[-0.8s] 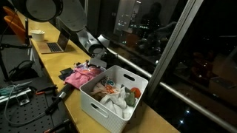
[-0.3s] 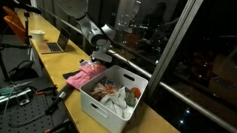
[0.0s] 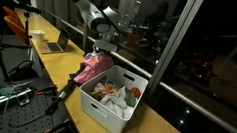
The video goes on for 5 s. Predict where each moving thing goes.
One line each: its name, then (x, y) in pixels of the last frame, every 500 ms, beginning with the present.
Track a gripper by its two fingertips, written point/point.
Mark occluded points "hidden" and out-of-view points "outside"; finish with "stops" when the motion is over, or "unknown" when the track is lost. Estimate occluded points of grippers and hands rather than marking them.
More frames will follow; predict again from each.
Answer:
pink shirt with orange print: (94, 68) (111, 52) (140, 30) (162, 25) (147, 35) (136, 46) (130, 63) (122, 88) (117, 97) stops
lavender patterned garment: (98, 64) (114, 51) (137, 33) (155, 45) (143, 50) (135, 58) (129, 63) (126, 72) (125, 84) stops
dark navy garment: (81, 72) (103, 56) (123, 43) (137, 49) (127, 52) (118, 62) (113, 74) (107, 83) (104, 85) stops
gripper: (101, 58)/(98, 57) (117, 39)/(114, 38) (143, 8)/(139, 9) outside (153, 9)/(148, 9) (141, 22)/(137, 22) (139, 35)/(134, 34) (143, 36)/(130, 33) (145, 36)/(128, 32) stops

